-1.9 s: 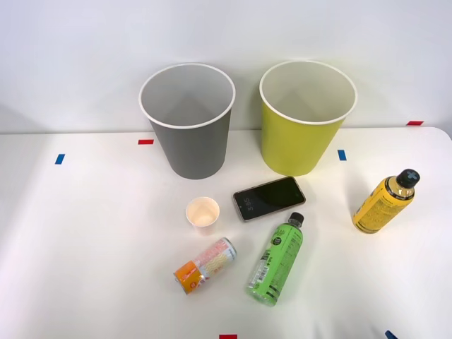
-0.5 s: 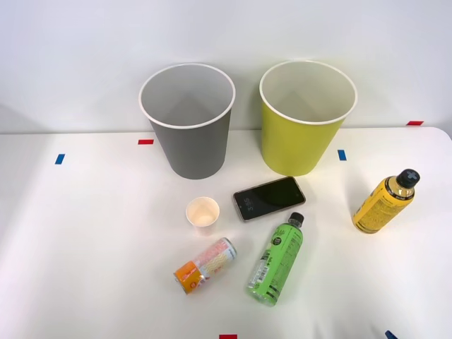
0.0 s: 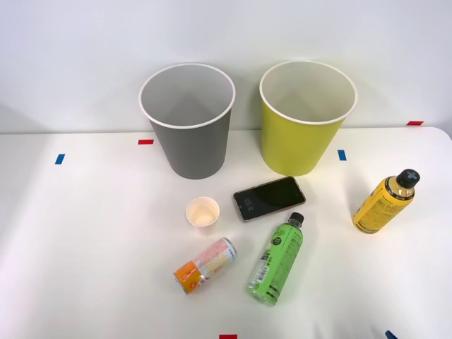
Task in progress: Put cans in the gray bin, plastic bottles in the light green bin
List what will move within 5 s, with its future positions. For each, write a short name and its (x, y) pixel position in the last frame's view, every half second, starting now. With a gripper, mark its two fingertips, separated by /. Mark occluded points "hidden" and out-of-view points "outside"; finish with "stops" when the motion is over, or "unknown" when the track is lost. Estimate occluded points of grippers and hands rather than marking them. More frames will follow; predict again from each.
yellow plastic bottle with black cap: (384, 203) (384, 203) (384, 203) (384, 203) (384, 203) (384, 203) (384, 203) (384, 203) (383, 199) (376, 180) (361, 146)
robot's right gripper: outside/(387, 336) outside/(384, 338) (342, 302)/(395, 296) (348, 252)/(398, 250) (357, 220)/(406, 221) (363, 203)/(411, 206) (361, 189)/(408, 191) (363, 183)/(402, 185) (377, 183)/(388, 184) (368, 163)/(380, 162) (347, 129)/(359, 128)

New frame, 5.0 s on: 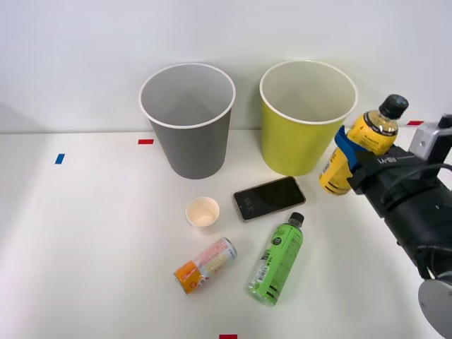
yellow plastic bottle with black cap: (361, 146) (347, 87) (333, 52) (321, 40) (308, 68) (298, 129) (295, 115) (293, 115) (297, 115) stops
robot's right gripper: (347, 129)/(359, 128) (328, 67)/(340, 66) (322, 27)/(333, 28) (310, 22)/(322, 22) (292, 28)/(328, 24) (306, 46)/(358, 34) (357, 109)/(417, 95) (399, 174)/outside (401, 232)/outside (387, 262)/(447, 263) (365, 257)/(422, 256)

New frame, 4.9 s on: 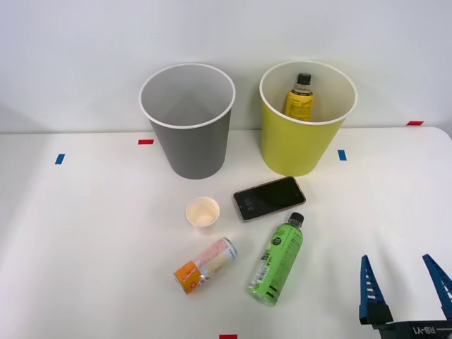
robot's right gripper: (368, 260)/(425, 259) (350, 254)/(405, 253) (341, 284)/(399, 279) (337, 320)/(396, 312) (334, 325)/(393, 317) stops

